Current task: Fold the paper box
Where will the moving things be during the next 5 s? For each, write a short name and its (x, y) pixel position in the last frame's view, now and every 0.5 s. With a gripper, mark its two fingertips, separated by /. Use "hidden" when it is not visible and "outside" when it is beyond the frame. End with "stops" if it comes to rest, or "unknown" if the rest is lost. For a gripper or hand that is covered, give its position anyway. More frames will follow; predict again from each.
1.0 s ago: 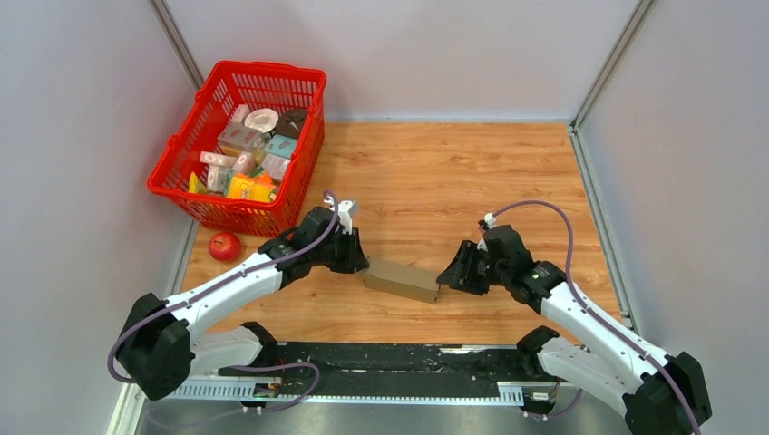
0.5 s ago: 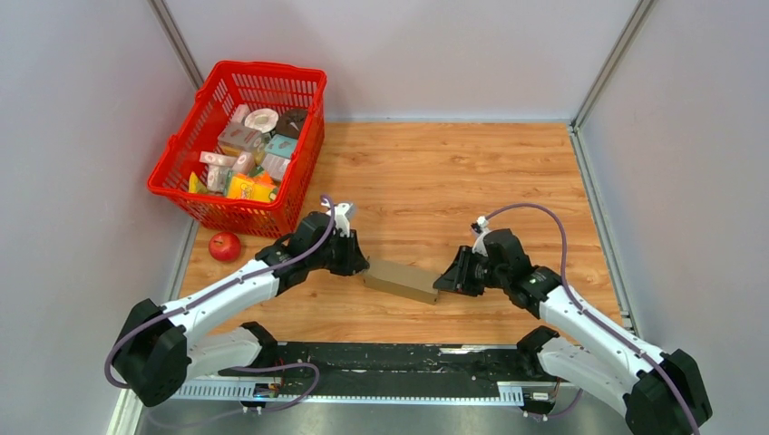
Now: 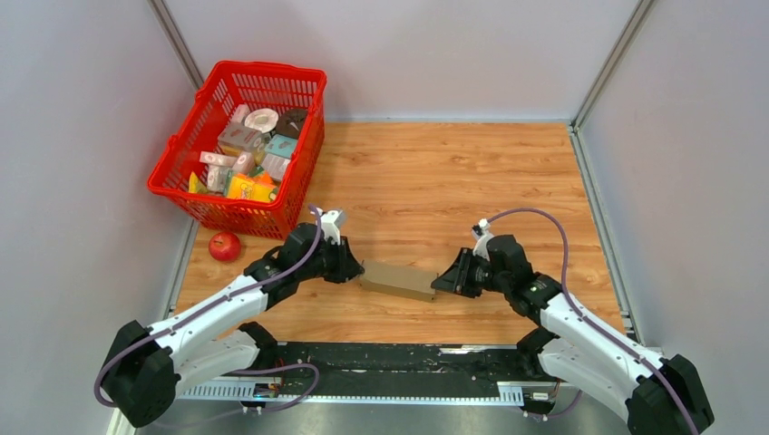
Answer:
brown cardboard box: (398, 281) (397, 298) (396, 298) (432, 302) (479, 306) (494, 305) (511, 302) (526, 300) stops
robot's left gripper: (361, 269)/(362, 270) (344, 285)/(356, 287) (350, 290)/(362, 291) (396, 294)/(407, 295) (446, 290)/(455, 290) (457, 291)/(466, 291) (471, 294)/(478, 294) (487, 304)/(493, 304) (497, 286)/(503, 286) (457, 281)/(467, 285) (426, 278)/(436, 284)
robot's right gripper: (433, 286)/(435, 287) (433, 308)/(443, 312) (431, 300)/(447, 304) (450, 287)/(468, 292) (499, 289)/(517, 303) (512, 284)/(529, 300) (530, 276)/(545, 294) (544, 261)/(555, 279) (525, 273)/(534, 292) (497, 271)/(517, 291) (455, 308)/(486, 321)

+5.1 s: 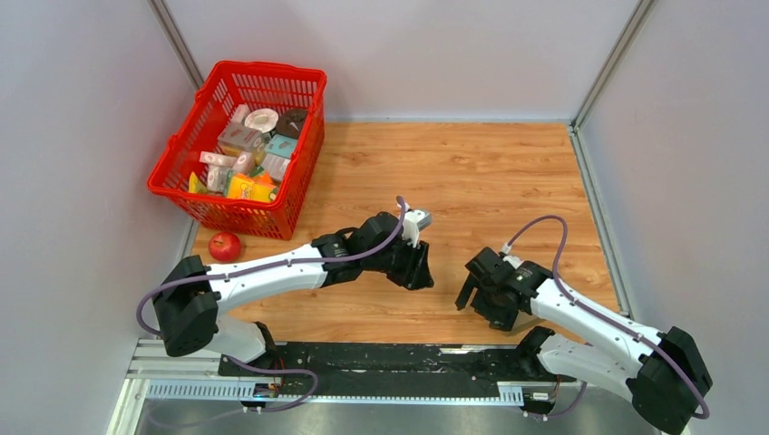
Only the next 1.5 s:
brown cardboard box: (529, 305) (553, 290) (562, 285) (564, 283)
robot's right gripper: (460, 308)/(489, 323) (486, 278)/(511, 301) (489, 257)/(514, 278) (488, 243)/(516, 260)

